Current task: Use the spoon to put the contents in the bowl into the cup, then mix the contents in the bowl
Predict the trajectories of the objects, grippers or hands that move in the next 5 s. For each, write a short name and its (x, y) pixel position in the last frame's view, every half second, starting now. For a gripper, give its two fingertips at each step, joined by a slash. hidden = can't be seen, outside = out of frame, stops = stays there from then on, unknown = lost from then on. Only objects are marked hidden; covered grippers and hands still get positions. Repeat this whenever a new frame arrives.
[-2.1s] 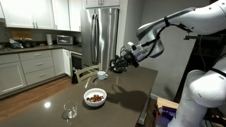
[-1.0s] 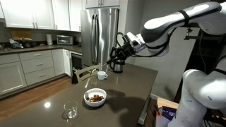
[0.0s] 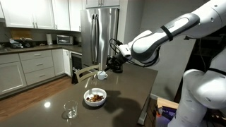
metal spoon: (99, 74) (102, 76) (103, 81) (102, 86) (101, 87) (101, 87) (101, 87) (101, 89) (100, 91) (96, 92) (93, 88)
gripper: (105, 70)/(105, 70) (106, 73)/(106, 73) (107, 77)/(107, 77) (106, 82)/(107, 82) (106, 82)/(106, 82) (106, 82)/(106, 82) (106, 83)/(106, 83) (106, 84)/(106, 84) (103, 87)/(104, 88) (99, 87)/(99, 88) (95, 83)/(96, 84)

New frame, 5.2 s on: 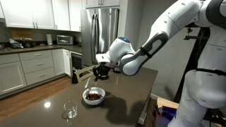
metal spoon: (92, 86) (93, 82) (96, 82) (98, 83) (99, 83) (102, 83) (103, 84) (102, 84) (100, 85) (98, 84) (95, 83)
white bowl with food: (94, 96) (92, 93) (92, 92) (93, 91) (94, 89) (97, 87) (99, 86) stops
gripper: (95, 81)/(96, 81) (97, 76)/(98, 76) (99, 77)/(100, 77) (100, 80)/(100, 80) (101, 78)/(101, 79) (104, 78)/(104, 79) (104, 81)/(105, 81) (102, 83)/(103, 84) (102, 83)/(102, 84) (99, 83)/(99, 83) (95, 81)/(95, 81)

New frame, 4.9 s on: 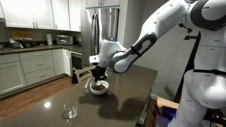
metal spoon: (95, 84) (94, 81) (95, 80) (98, 79) (102, 79) (104, 79) (105, 81) (106, 84) (107, 86) stops
white bowl with food: (99, 87) (98, 87) (98, 86) (97, 85) (99, 83) (101, 82) (103, 83) (107, 86) (109, 87) stops
gripper: (96, 81)/(96, 82) (94, 77)/(95, 77) (96, 73)/(96, 74) (99, 74)/(99, 74) (101, 75)/(102, 75) (104, 76)/(104, 76) (104, 77)/(105, 77) (105, 84)/(105, 84) (105, 89)/(106, 89) (105, 89)/(106, 89) (105, 87)/(105, 87)

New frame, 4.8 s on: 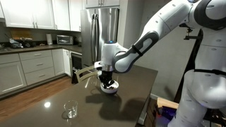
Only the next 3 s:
gripper: (105, 88)/(106, 88) (105, 84)/(105, 84) (105, 83)/(105, 83) (105, 86)/(106, 86) (104, 90)/(105, 91) (101, 90)/(107, 93) (100, 87)/(109, 93)

